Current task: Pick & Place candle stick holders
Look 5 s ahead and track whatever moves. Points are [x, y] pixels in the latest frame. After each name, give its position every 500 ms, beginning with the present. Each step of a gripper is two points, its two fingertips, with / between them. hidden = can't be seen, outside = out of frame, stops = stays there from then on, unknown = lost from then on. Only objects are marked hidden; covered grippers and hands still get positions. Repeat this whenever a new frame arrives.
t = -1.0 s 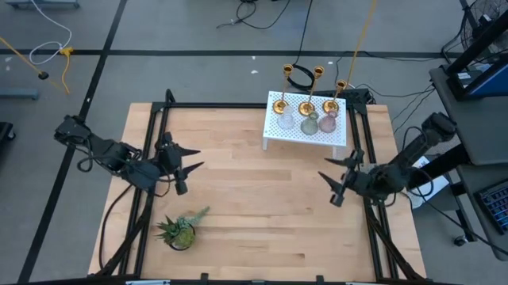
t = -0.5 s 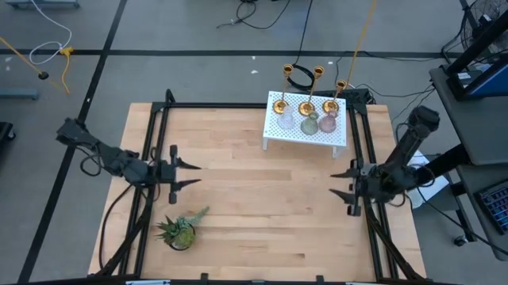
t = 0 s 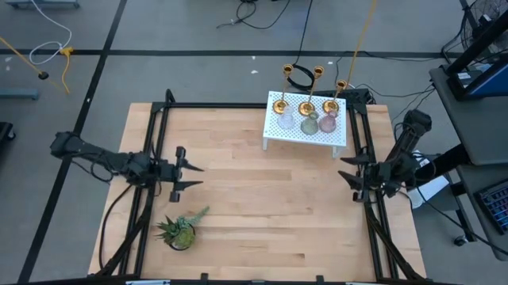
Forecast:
robot's left gripper: [205, 173]/[203, 183] [207, 168]/[205, 177] [211, 160]/[209, 169] [213, 153]/[211, 162] [203, 154]/[202, 163] [203, 160]/[201, 168] [205, 165]/[203, 173] stops
robot's right gripper: [337, 174]/[338, 163] [343, 183]/[343, 171] [335, 191]/[333, 179] [320, 169]/[320, 158] [315, 162]/[317, 152] stops

